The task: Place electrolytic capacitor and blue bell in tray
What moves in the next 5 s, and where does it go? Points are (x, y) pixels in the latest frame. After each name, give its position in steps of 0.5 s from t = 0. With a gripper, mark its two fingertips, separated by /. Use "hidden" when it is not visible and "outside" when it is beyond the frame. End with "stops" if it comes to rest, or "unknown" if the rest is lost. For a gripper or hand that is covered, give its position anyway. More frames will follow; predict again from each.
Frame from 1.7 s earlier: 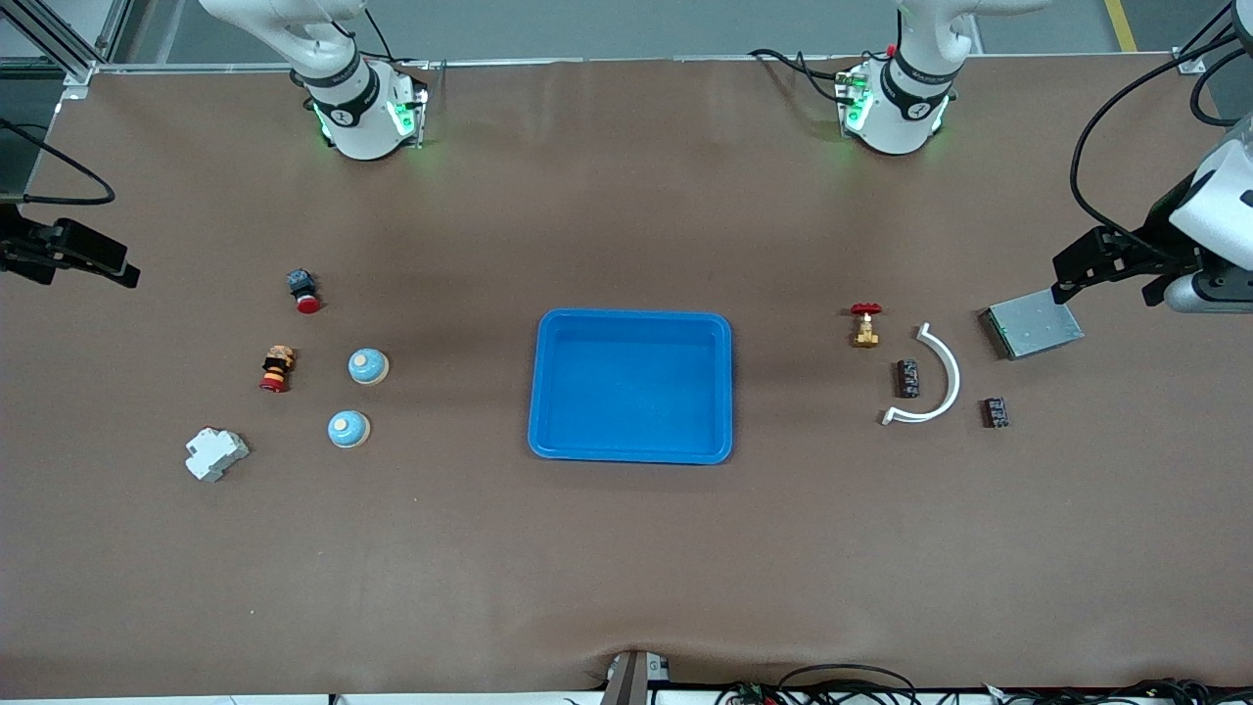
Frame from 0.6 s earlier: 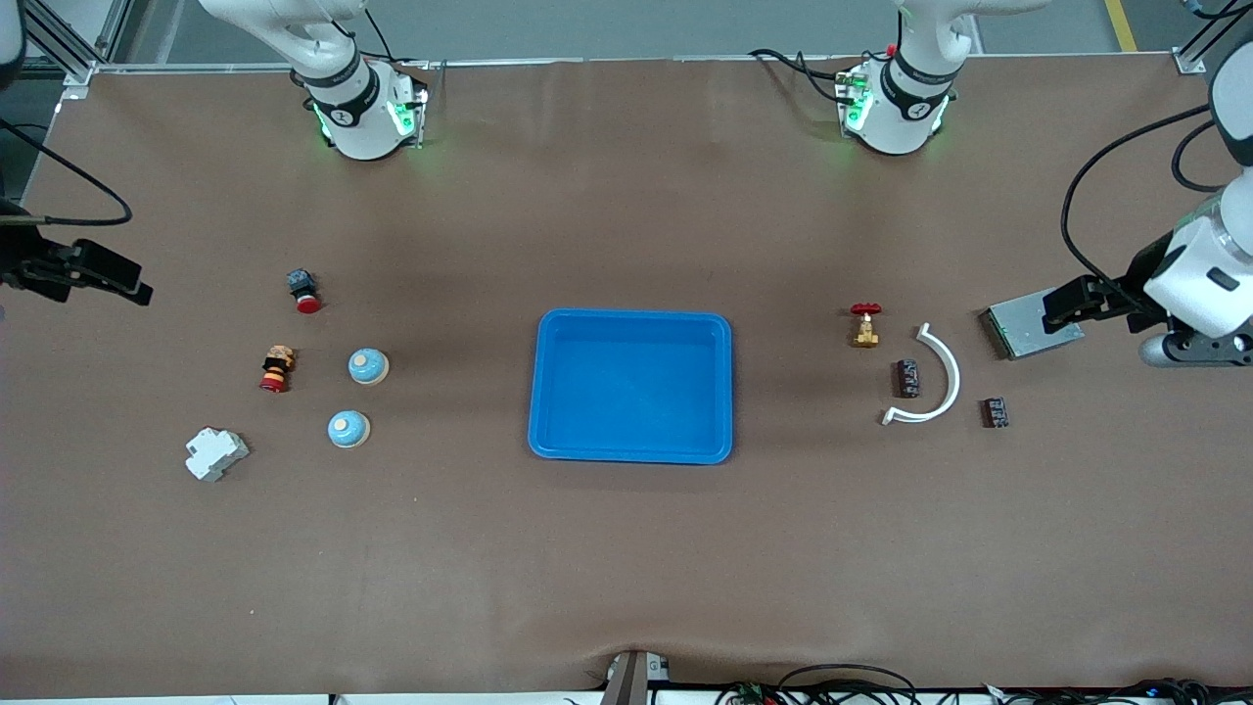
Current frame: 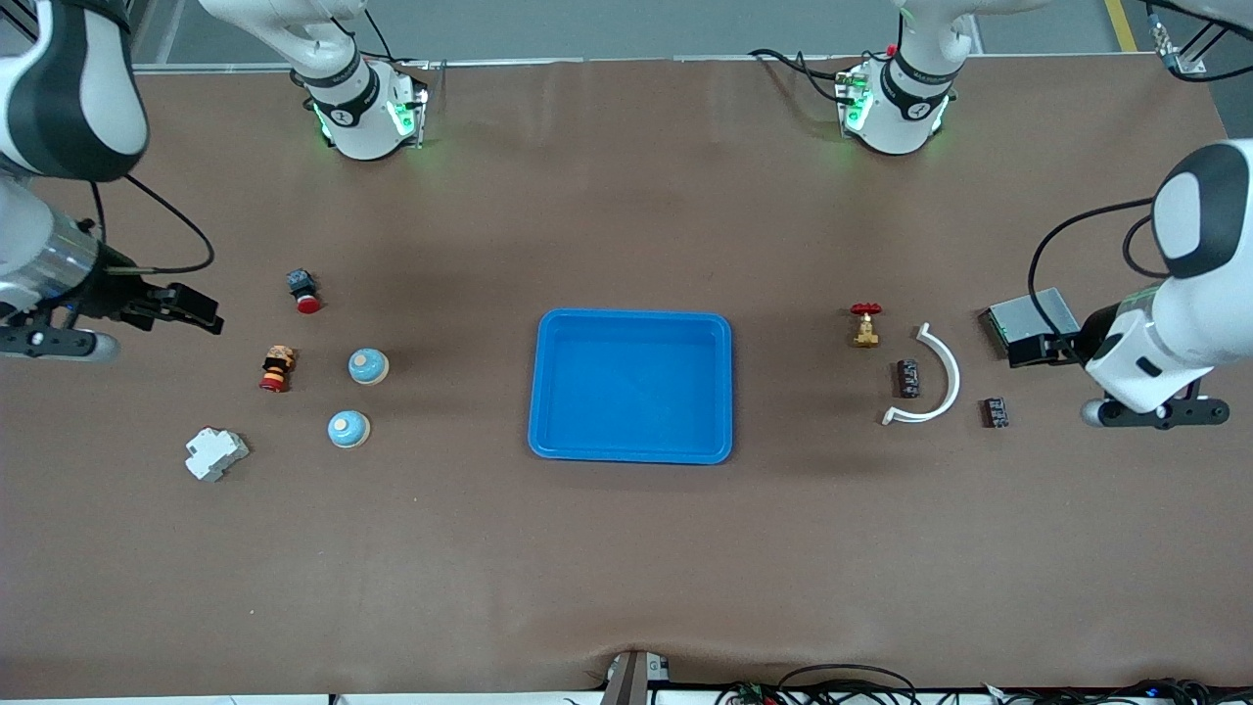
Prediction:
light blue bell: (368, 366) (368, 366) (368, 366) (368, 366) (368, 366) (368, 366) (368, 366) (368, 366) (373, 367) (399, 370) (458, 367)
robot's left gripper: (1014, 362)/(1082, 359) (1019, 390)/(1080, 383) (998, 403)/(1055, 397) (983, 409)/(1037, 403) (986, 412)/(1040, 405) (978, 411)/(1030, 405) (970, 409)/(1022, 403) (967, 410)/(1018, 405) (967, 410)/(1018, 404) (971, 409)/(1009, 405) (984, 409)/(1002, 407)
robot's right gripper: (156, 325)/(220, 328) (212, 341)/(269, 343) (253, 358)/(308, 359) (294, 368)/(345, 369) (326, 370)/(375, 372) (335, 371)/(383, 373) (337, 371)/(385, 372) (338, 370)/(386, 371) (359, 369)/(393, 370) (377, 368)/(410, 371) (439, 364)/(474, 372)

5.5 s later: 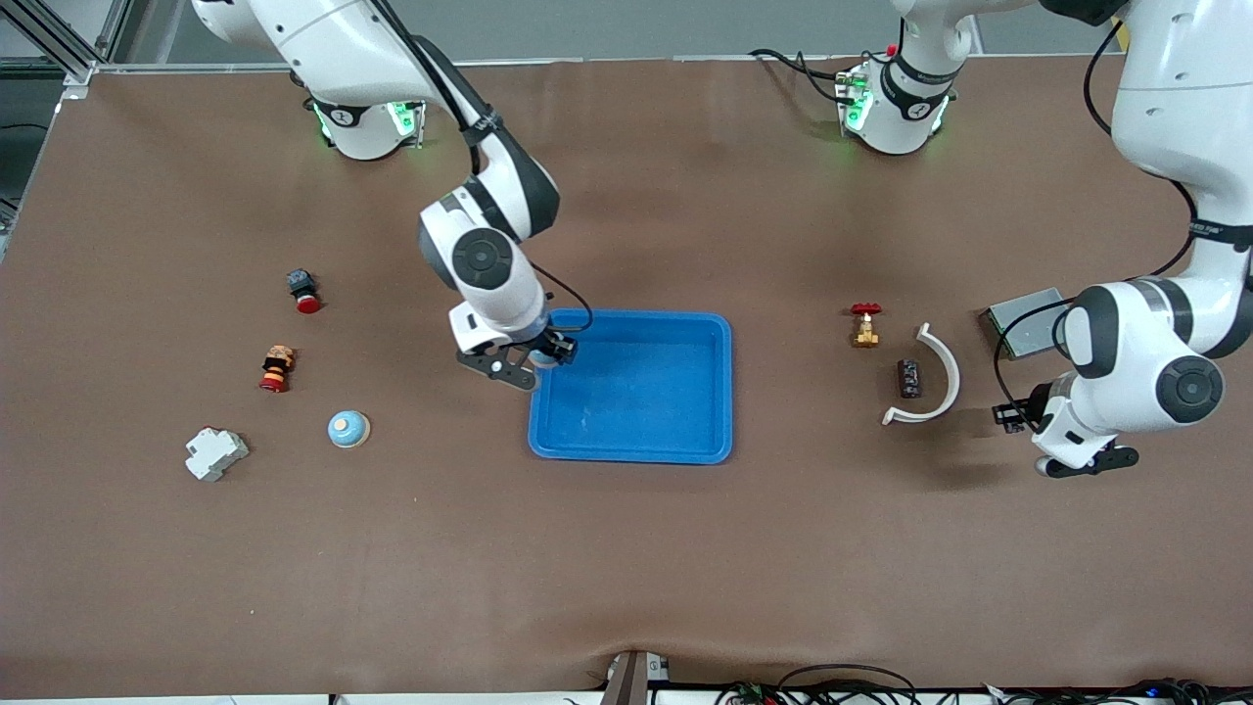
light blue bell: (544, 354) (583, 356) (592, 354) hidden hidden (593, 354) stops
black electrolytic capacitor: (1012, 417) (974, 413) (889, 409) (806, 391) (733, 373) (709, 364) hidden hidden hidden hidden (705, 349)
robot's left gripper: (998, 414)/(1016, 411) (965, 408)/(984, 401) (883, 402)/(900, 390) (793, 376)/(808, 362) (736, 358)/(750, 344) (716, 346)/(728, 331) (704, 344)/(715, 329) (696, 348)/(707, 334) (695, 349)/(706, 335) (680, 359)/(709, 324) (710, 365)/(749, 328)
robot's right gripper: (529, 345)/(561, 358) (565, 347)/(596, 361) (572, 348)/(602, 362) (573, 348)/(608, 366) (550, 352)/(597, 373) (489, 377)/(542, 387) (408, 395)/(462, 394) (337, 413)/(391, 404) (315, 424)/(368, 412) stops

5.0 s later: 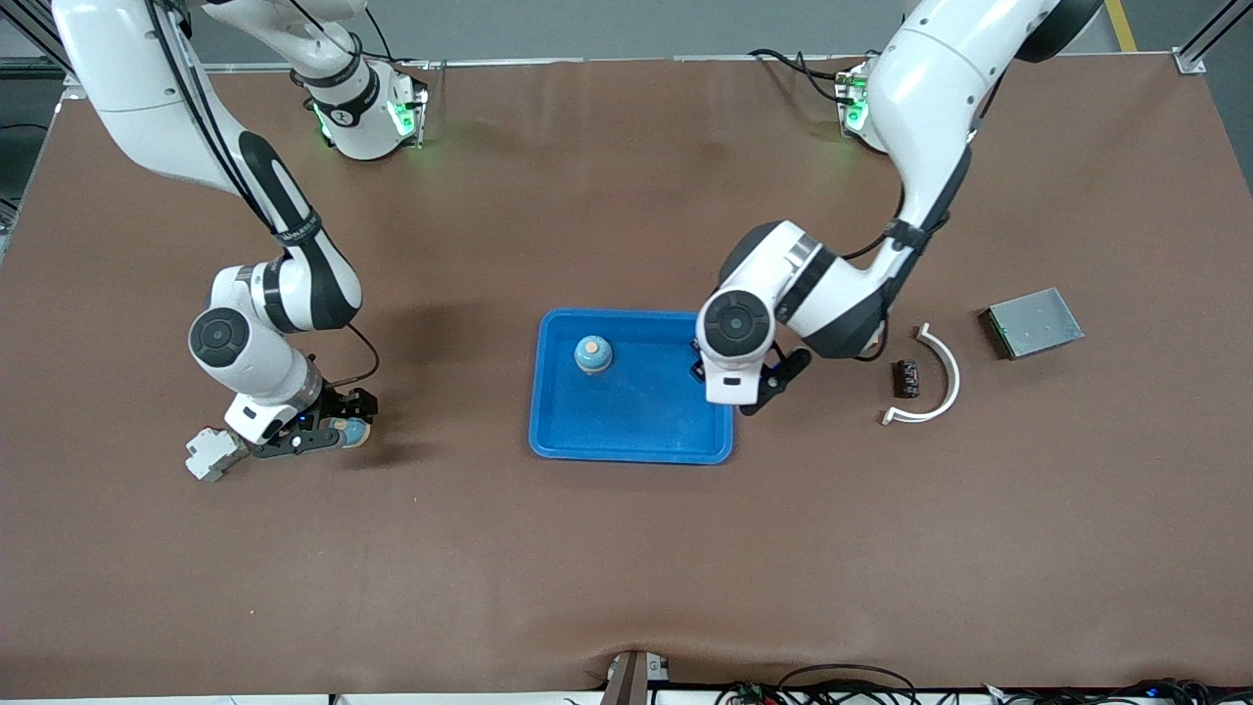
light blue bell: (348, 429) (358, 430) (368, 430) (406, 425) (477, 411) (539, 391) (567, 388) (581, 399) (583, 406) stops
robot's left gripper: (712, 365)/(752, 328) (782, 383)/(830, 351) (830, 384)/(884, 363) (853, 375)/(909, 363) (874, 379)/(929, 373) (872, 379)/(926, 374) (888, 387)/(940, 382) (880, 385)/(930, 378) (875, 381)/(924, 374) (872, 378)/(921, 372) (880, 379)/(912, 374)
robot's right gripper: (316, 429)/(368, 419) (322, 429)/(369, 420) (331, 433)/(366, 427) (385, 421)/(420, 420) (465, 401)/(500, 406) (531, 373)/(564, 382) (557, 373)/(590, 386) (569, 385)/(601, 398) (571, 390)/(602, 403) stops

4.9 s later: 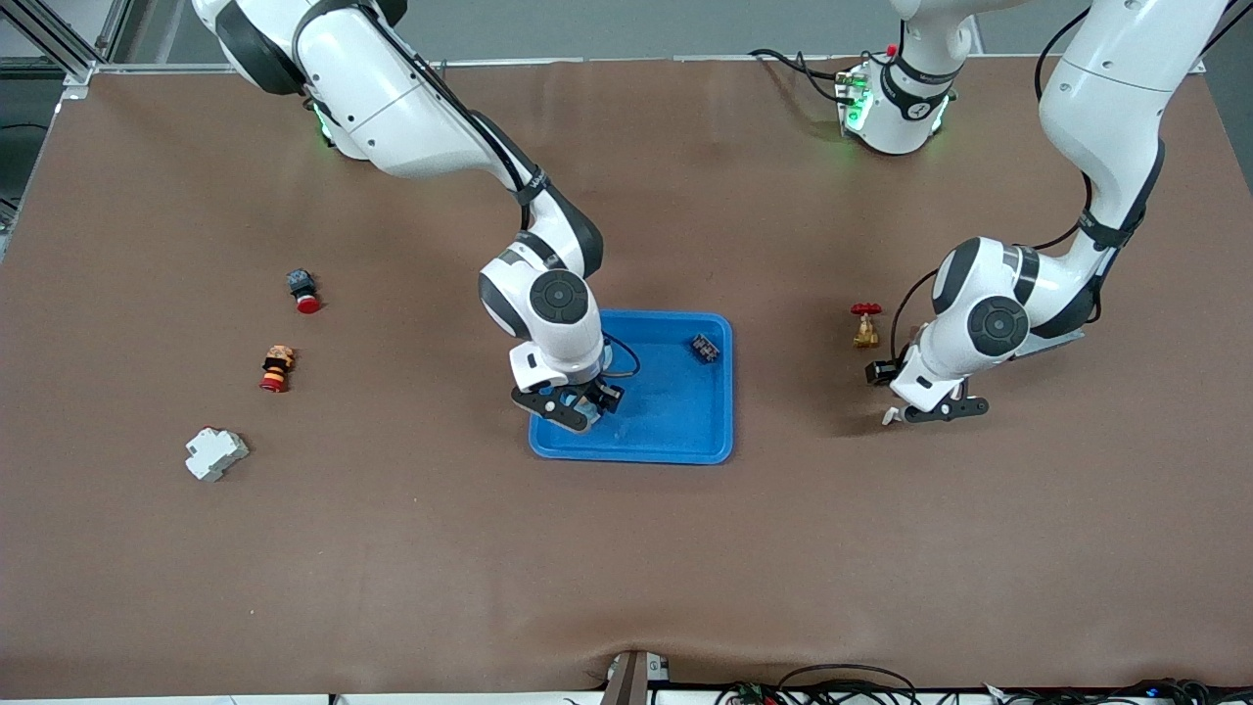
black electrolytic capacitor: hidden hidden (895, 382) (869, 388) (811, 396) (751, 400) (716, 402) (699, 408) hidden hidden hidden
robot's left gripper: (876, 378)/(917, 373) (886, 379)/(904, 376) (889, 385)/(907, 381) (877, 390)/(896, 383) (809, 392)/(826, 380) (749, 390)/(764, 376) (718, 390)/(732, 376) (701, 408)/(714, 395) (688, 412)/(701, 399) stops
robot's right gripper: (571, 395)/(602, 408) (568, 390)/(612, 411) (575, 392)/(620, 413) (538, 387)/(590, 405) (431, 422)/(491, 428) (272, 432)/(340, 437) (151, 422)/(227, 421) (86, 374)/(169, 374) (71, 334)/(155, 336) (68, 312)/(150, 314) (77, 300)/(156, 302)

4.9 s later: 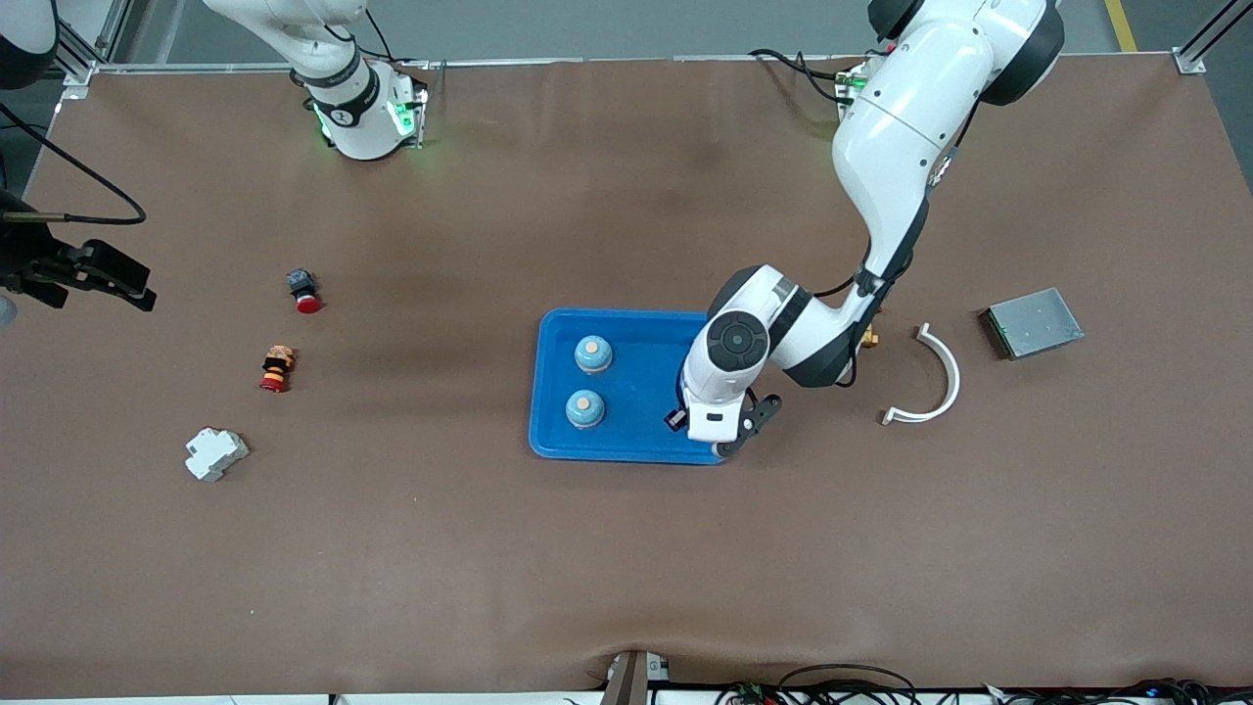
robot's left gripper: (685, 417)/(699, 404) (675, 430)/(711, 396) (698, 418)/(737, 382) (756, 398)/(804, 365) (859, 358)/(920, 335) (962, 328)/(1031, 316) (1039, 307)/(1107, 302) (1047, 297)/(1116, 293) (1045, 301)/(1118, 299) (1033, 334)/(1112, 334) (1059, 343)/(1141, 344)
robot's right gripper: (71, 302)/(152, 304) (80, 291)/(156, 293) stops

